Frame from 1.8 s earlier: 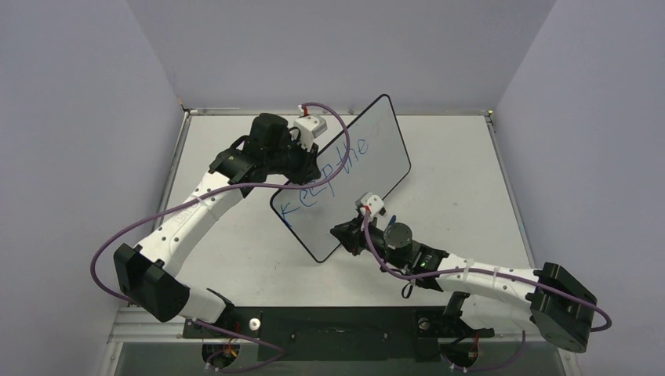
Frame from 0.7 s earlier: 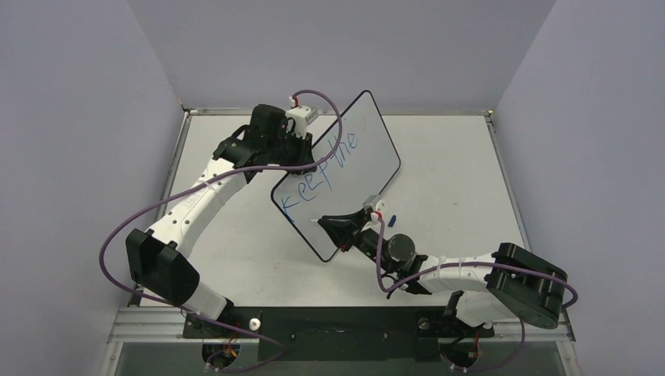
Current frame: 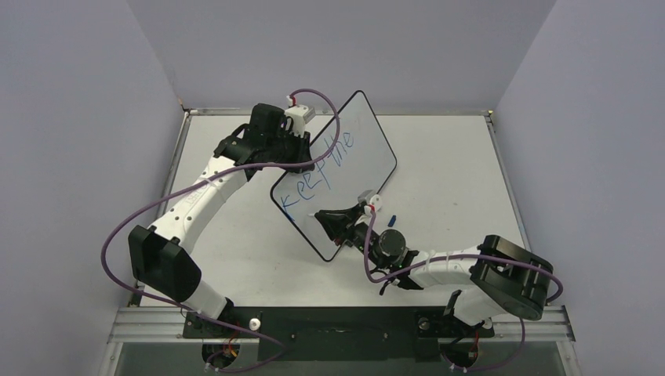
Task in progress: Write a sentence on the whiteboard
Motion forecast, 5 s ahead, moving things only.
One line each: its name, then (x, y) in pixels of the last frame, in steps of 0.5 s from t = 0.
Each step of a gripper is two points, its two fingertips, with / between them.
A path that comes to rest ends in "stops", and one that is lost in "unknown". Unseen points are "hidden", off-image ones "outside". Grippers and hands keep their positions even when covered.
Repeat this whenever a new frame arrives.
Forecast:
blue marker pen: (332, 215) (330, 216) (337, 226) (335, 226) (326, 220) (328, 216) (334, 211) (335, 209) (338, 205) stops
robot's right gripper: (316, 212)/(318, 211) (314, 214)/(316, 212) (323, 228)/(325, 227) (319, 227)/(321, 226) (310, 222)/(312, 220) (315, 213)/(317, 212) (324, 207)/(326, 205) (320, 210)/(322, 209) (325, 203)/(327, 202) stops

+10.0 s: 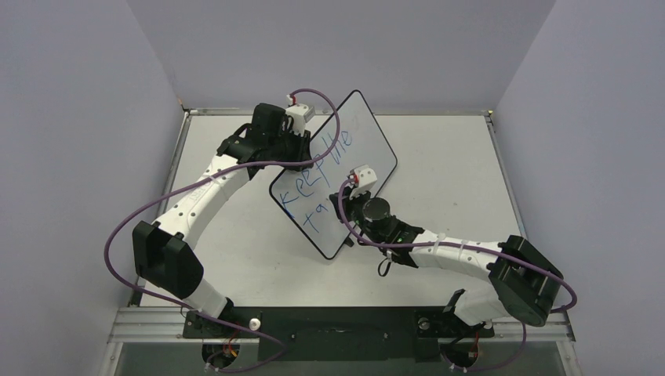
blue marker pen: (342, 196) (343, 198) (343, 198) (344, 194) (339, 190) (336, 189) (338, 189) (343, 188) (344, 188) (344, 188) (348, 182)
robot's right gripper: (331, 196)/(333, 195) (332, 198)/(335, 197) (332, 199)/(335, 198) (334, 196)/(336, 195) (328, 186)/(330, 185) (325, 191)/(327, 190) (328, 189)/(330, 188) (333, 190)/(336, 189) (336, 188)/(338, 187) (334, 190)/(336, 189) (340, 182)/(342, 182)

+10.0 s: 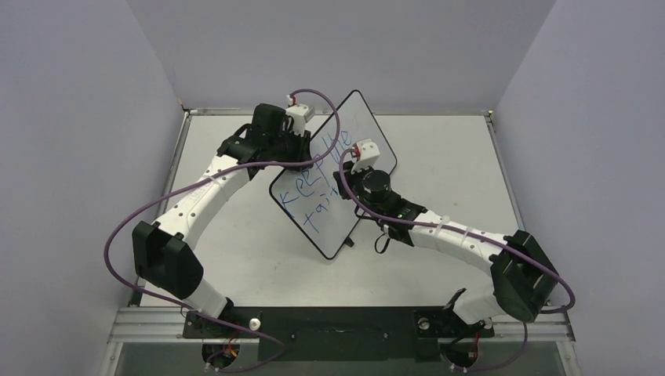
blue marker pen: (346, 172) (347, 172) (352, 181) (353, 177) (353, 170) (352, 165) (357, 173) (363, 178) (367, 190) (359, 212) (353, 219)
robot's right gripper: (336, 173)/(339, 172) (336, 172)/(338, 171) (344, 184)/(347, 184) (343, 182)/(345, 181) (338, 171)/(341, 170) (343, 167)/(345, 166) (347, 174)/(350, 173) (353, 180)/(356, 180) (354, 192)/(357, 191) (345, 221)/(347, 220) (340, 224)/(342, 223)

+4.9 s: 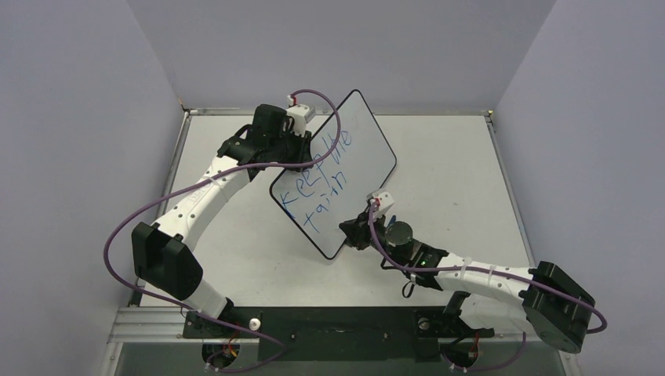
blue marker pen: (354, 221) (348, 214) (344, 213) (341, 218) (343, 219) (344, 215) (344, 215) (347, 226) (344, 221) (352, 208) (354, 201)
robot's right gripper: (341, 224)/(343, 223) (336, 218)/(338, 217) (333, 215)/(335, 214) (328, 222)/(330, 220) (334, 224)/(337, 223) (334, 217)/(336, 216) (335, 218)/(337, 217) (337, 231)/(339, 230) (330, 228)/(332, 227) (341, 208)/(343, 207) (340, 202)/(343, 202)

